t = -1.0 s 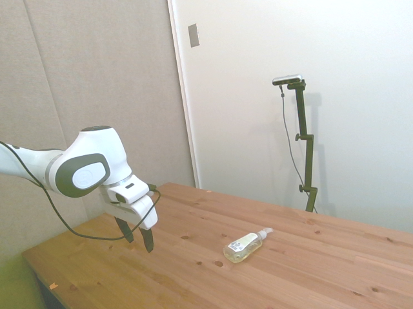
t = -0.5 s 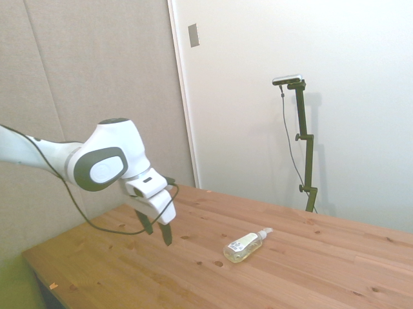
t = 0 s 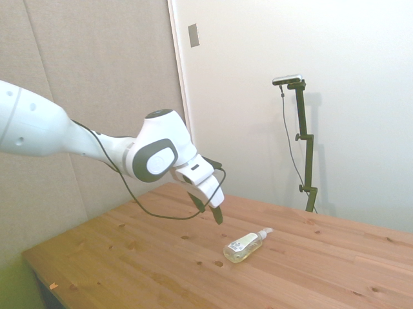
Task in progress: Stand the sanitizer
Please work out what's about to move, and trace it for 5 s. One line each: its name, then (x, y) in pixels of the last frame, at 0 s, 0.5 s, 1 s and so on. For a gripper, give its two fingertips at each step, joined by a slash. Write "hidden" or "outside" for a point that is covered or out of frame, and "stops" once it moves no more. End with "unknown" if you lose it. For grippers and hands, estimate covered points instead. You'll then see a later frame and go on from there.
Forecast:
clear sanitizer pump bottle: (246, 246) (246, 246) (246, 246) (246, 246) (246, 246) (245, 245) (242, 238) (234, 225) (227, 211) (224, 206) (225, 207)
gripper: (225, 221)/(210, 210) (266, 227)/(252, 216) (272, 238)/(258, 225) (272, 242)/(258, 230) (272, 239)/(261, 230) (269, 236)/(264, 232) (268, 216)/(265, 214) (241, 176)/(239, 175) (227, 179)/(225, 178) (225, 184)/(223, 183) (226, 188)/(222, 185)

